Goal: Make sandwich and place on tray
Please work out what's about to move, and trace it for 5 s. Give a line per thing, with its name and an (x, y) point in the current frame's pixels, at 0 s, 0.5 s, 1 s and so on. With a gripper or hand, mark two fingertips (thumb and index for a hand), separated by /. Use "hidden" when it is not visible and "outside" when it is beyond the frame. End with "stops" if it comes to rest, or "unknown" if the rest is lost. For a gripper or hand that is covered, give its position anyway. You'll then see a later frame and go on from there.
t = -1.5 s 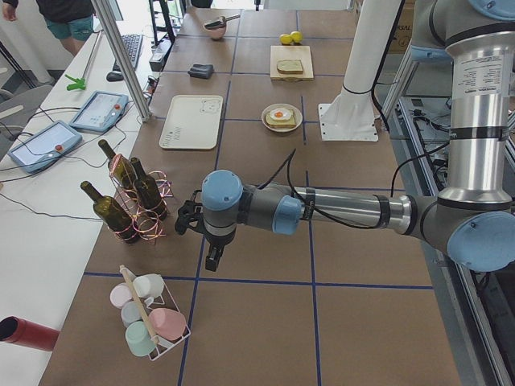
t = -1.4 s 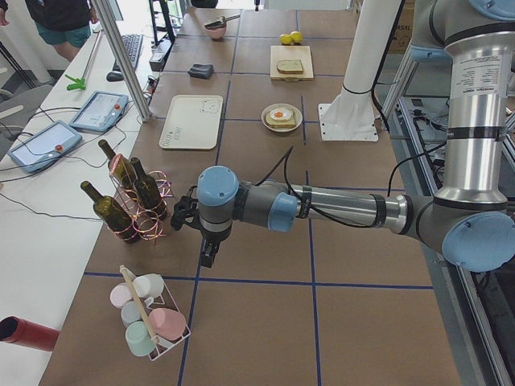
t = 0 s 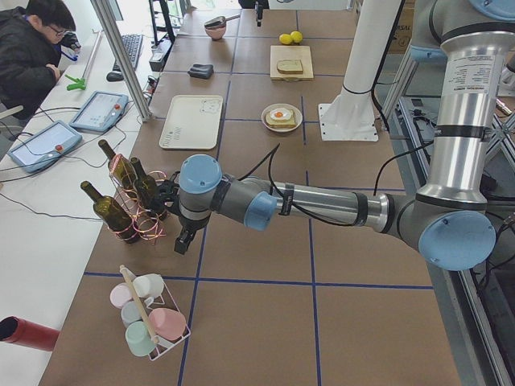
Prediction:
plain bread slice: (290, 67) (290, 67) (290, 67) (290, 67) (290, 67) (290, 67) (290, 67) (290, 67) (290, 67) (290, 70) (284, 77)
reacher tool with green handle: (87, 62) (86, 62) (86, 62) (85, 62) (85, 60) (86, 58) (88, 54) (93, 51) stops
hand on the left: (59, 72)/(58, 80) (62, 76)/(63, 82) (65, 79)/(68, 85) (68, 82)/(72, 87) (70, 84)/(75, 90) (72, 81)/(77, 87) (73, 73)/(77, 80) (76, 68)/(80, 75) (78, 66)/(83, 73) (87, 66)/(93, 73) (113, 71)/(120, 75)
hand on the right: outside outside outside (91, 45)/(96, 50) (89, 44)/(94, 49) (91, 39)/(97, 44) (97, 30)/(103, 35) (101, 28)/(106, 33) (89, 38)/(94, 43) (65, 56)/(65, 64) (63, 62)/(60, 69)
robot's right gripper: (260, 27)/(260, 22) (270, 43)/(270, 38) (279, 53)/(279, 47) (283, 56)/(283, 52) (286, 60)/(285, 56) (287, 62)/(286, 59) (288, 63)/(287, 60) (288, 62)/(288, 62) (288, 62)/(288, 61) (288, 62)/(288, 62) (281, 71)/(281, 71)

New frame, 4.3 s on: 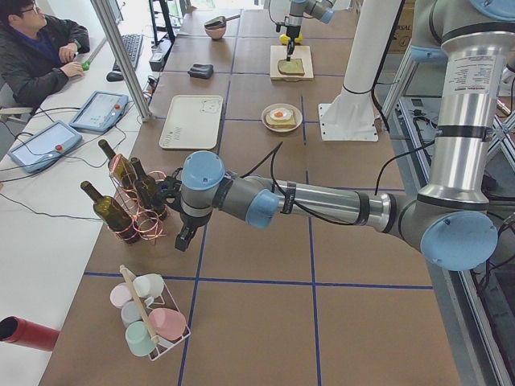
plain bread slice: (291, 68) (286, 75) (281, 89) (278, 107) (278, 111) (279, 113) (279, 113) (279, 113) hidden hidden hidden
hand on the left: (80, 64)/(85, 72) (105, 69)/(112, 74) (115, 72)/(123, 75) (114, 72)/(122, 76) (114, 72)/(122, 76) (114, 72)/(122, 76) (101, 61)/(107, 65) (88, 49)/(92, 53) stops
hand on the right: (66, 55)/(67, 62) (64, 60)/(62, 68) (63, 63)/(60, 70) (63, 63)/(60, 70) (65, 60)/(63, 68) (68, 57)/(66, 65) (79, 55)/(77, 62) (90, 52)/(88, 58) (90, 57)/(88, 63) stops
robot's left gripper: (185, 245)/(200, 220) (185, 246)/(200, 220) (185, 246)/(200, 220) (185, 245)/(200, 220) (185, 245)/(200, 219) (185, 245)/(200, 219) (184, 242)/(199, 217) (193, 211)/(208, 189) (229, 168)/(234, 148) (257, 135)/(258, 117) (277, 134)/(275, 117)
robot's right gripper: (288, 61)/(288, 61) (284, 68)/(284, 68) (275, 83)/(275, 83) (275, 100)/(275, 100) (276, 104)/(276, 104) (276, 105)/(277, 102) (266, 92)/(267, 87) (250, 68)/(249, 60) (249, 36)/(245, 29) (264, 9)/(260, 2) (270, 4)/outside

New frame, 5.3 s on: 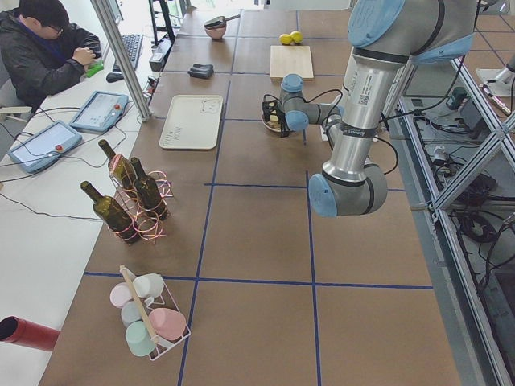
plain bread slice: (279, 113) (279, 113) (279, 113) (279, 113) (279, 113) (279, 113) (278, 112) (274, 108) (262, 99) (250, 90) (228, 91)
white plate with bread and fried egg: (282, 118) (282, 118) (282, 118) (282, 118) (282, 118) (281, 118) (281, 117) (277, 114) (264, 104) (251, 95) (230, 95)
robot's left gripper: (282, 137)/(280, 123) (282, 134)/(281, 126) (281, 134)/(280, 126) (281, 134)/(280, 128) (281, 133)/(280, 129) (281, 133)/(281, 130) (283, 133)/(282, 130) (283, 130)/(283, 129) (279, 120)/(279, 120) (255, 112)/(255, 112) (229, 111)/(229, 110)

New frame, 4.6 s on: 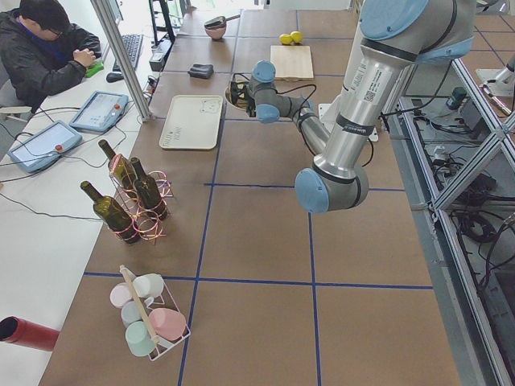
plain bread slice: (243, 89) (223, 91) (202, 94) (191, 99) (189, 106) (188, 114) stops
white plate with bread and fried egg: (245, 94) (225, 96) (205, 98) (193, 102) (192, 110) (190, 117) stops
hand on the right: (89, 58)/(87, 63) (89, 58)/(87, 63) (89, 58)/(87, 63) (89, 58)/(87, 63) (89, 58)/(87, 63) (89, 58)/(87, 63) (83, 53)/(87, 62) (81, 52)/(87, 62) (82, 52)/(88, 62) (80, 51)/(88, 62) (82, 62)/(83, 71)
robot's left gripper: (248, 112)/(248, 111) (223, 110)/(223, 109) (204, 109)/(204, 109) (193, 120)/(193, 120) (190, 127)/(190, 126) (189, 131)/(190, 122) (189, 126)/(191, 109) (202, 125)/(205, 108) (213, 138)/(221, 121) (206, 188)/(218, 169) (212, 235)/(223, 211)

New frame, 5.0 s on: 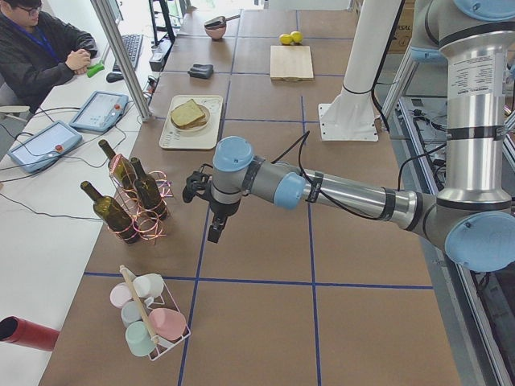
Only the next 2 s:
robot's left gripper: (214, 239)/(225, 215) (232, 266)/(240, 240) (236, 276)/(243, 248) (236, 273)/(242, 244) (235, 272)/(242, 243)

